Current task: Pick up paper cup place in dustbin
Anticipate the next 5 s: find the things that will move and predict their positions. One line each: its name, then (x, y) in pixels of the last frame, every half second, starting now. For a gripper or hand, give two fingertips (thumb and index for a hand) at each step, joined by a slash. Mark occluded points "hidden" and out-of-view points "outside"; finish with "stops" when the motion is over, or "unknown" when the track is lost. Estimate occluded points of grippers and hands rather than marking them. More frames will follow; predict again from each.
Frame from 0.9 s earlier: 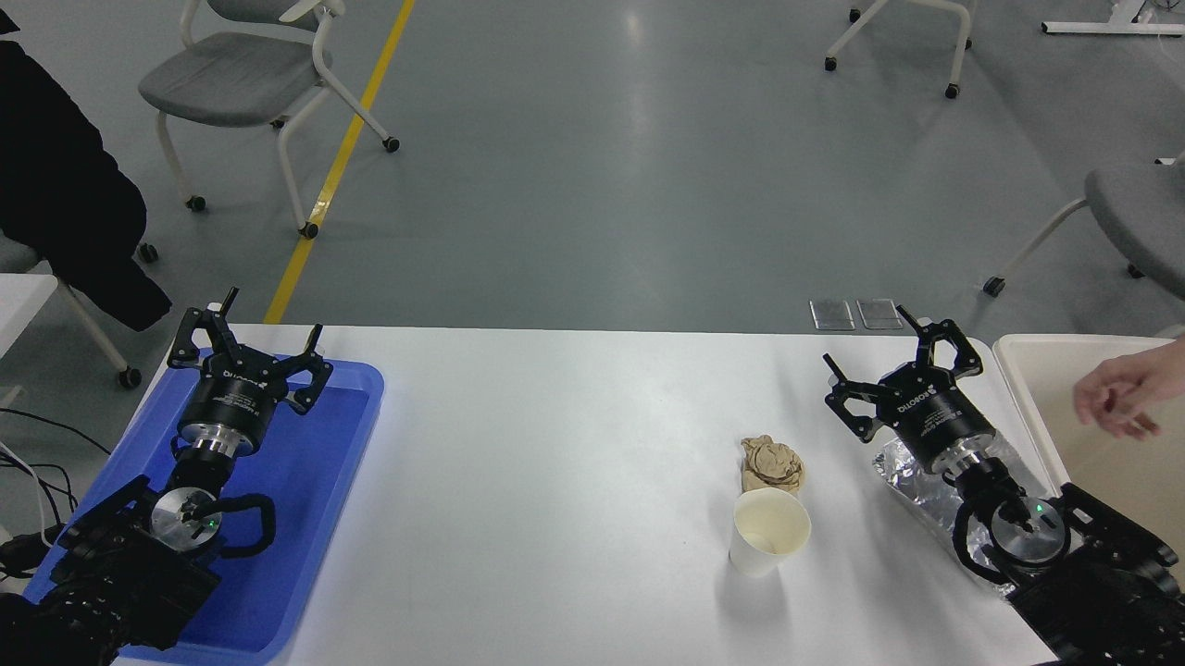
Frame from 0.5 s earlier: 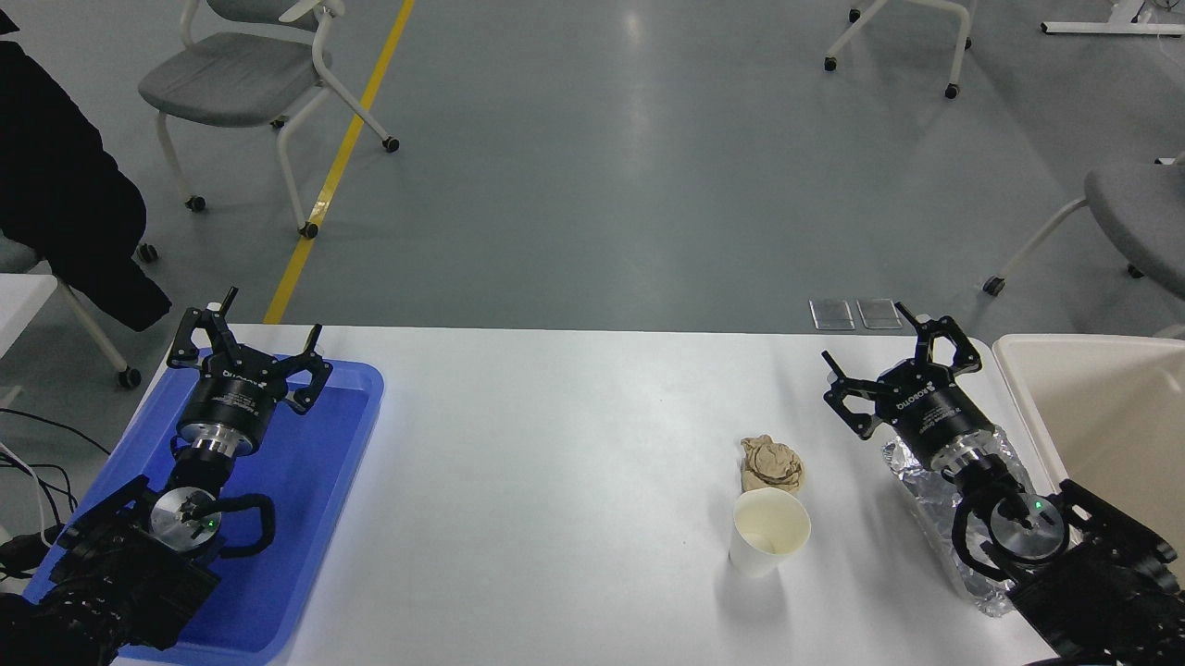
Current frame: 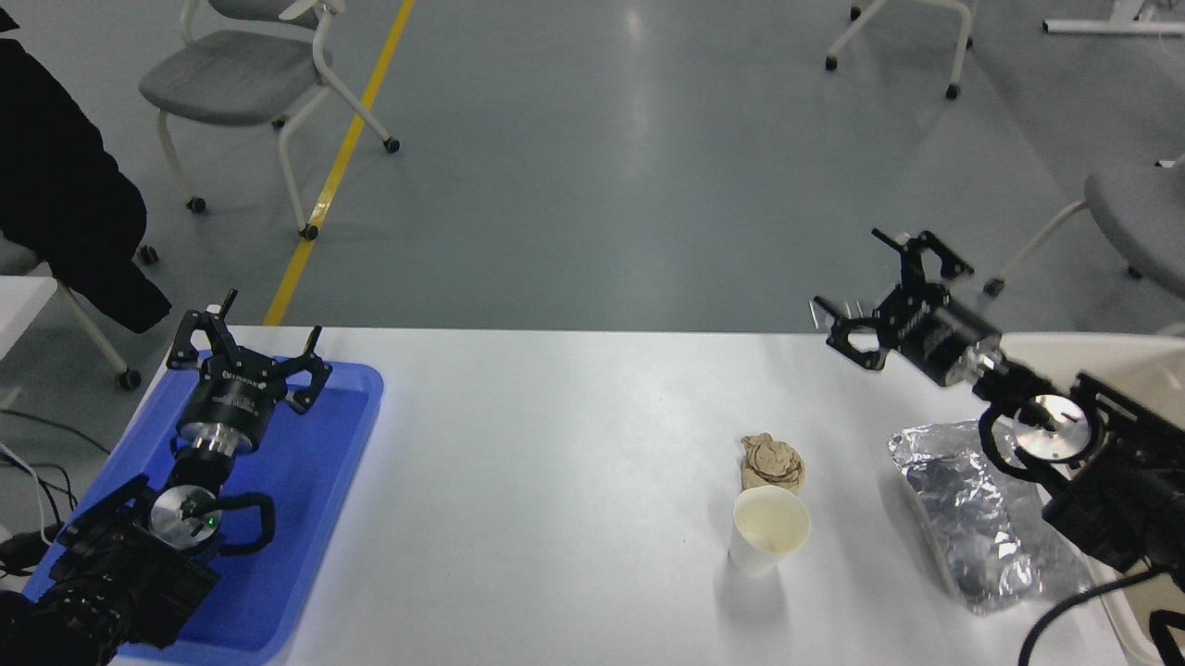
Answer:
white paper cup: (768, 531) (768, 531) (768, 531) (768, 531) (768, 531) (768, 531) (768, 531) (768, 531) (772, 530) (810, 483) (855, 376)
person's hand: outside outside outside outside outside outside outside (902, 96)/(909, 102) (818, 68)/(825, 72) outside (524, 80)/(530, 85)
robot's right gripper: (867, 233)/(816, 297) (822, 141)/(835, 219) (818, 251)/(895, 271) (841, 365)/(940, 355) (847, 365)/(956, 369) (830, 434)/(930, 435) (782, 480)/(863, 476) (786, 521)/(845, 516) (811, 529)/(811, 529) (838, 491)/(838, 491) (905, 367)/(905, 367)

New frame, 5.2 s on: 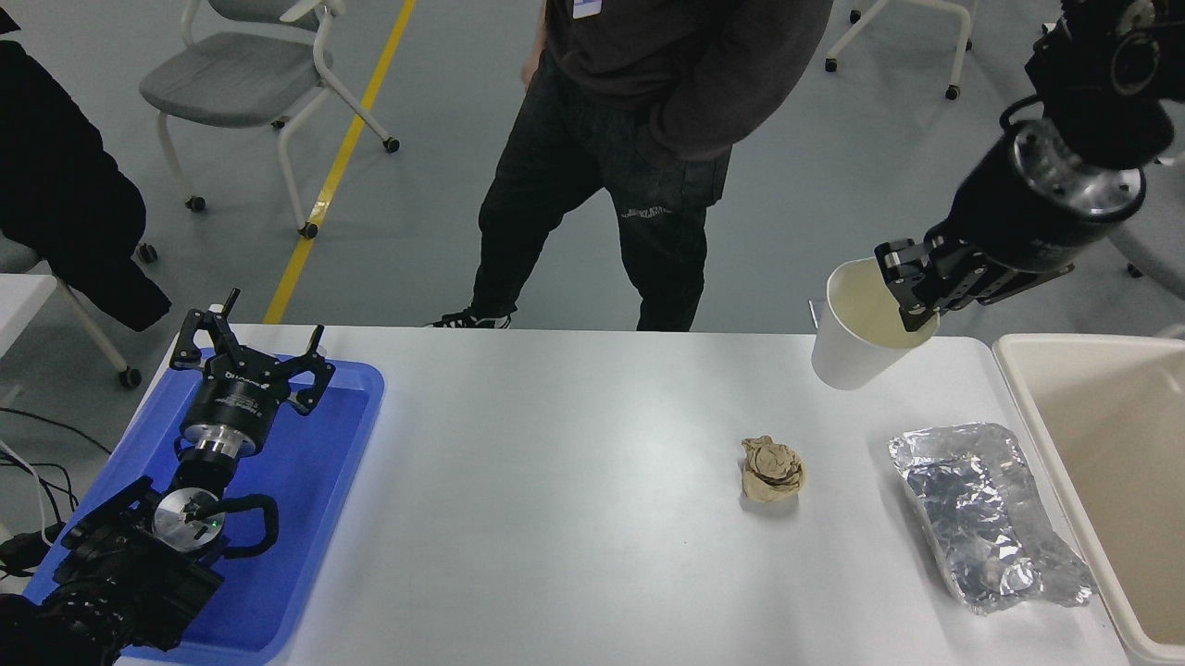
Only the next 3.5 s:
white paper cup: (868, 324) (1092, 285) hidden hidden (1120, 525) hidden hidden hidden
person's hand: (524, 80)/(530, 85) (374, 173)/(365, 182) (383, 168)/(377, 176) (407, 174)/(401, 181) (422, 181)/(416, 187) (425, 177)/(418, 183) (381, 163)/(374, 170) (337, 157)/(330, 165)
robot's right gripper: (918, 320)/(918, 320) (1161, 285)/(1161, 285) outside outside (1167, 473)/outside (1163, 403)/outside (1069, 343)/(1173, 339) (899, 356)/(999, 349)

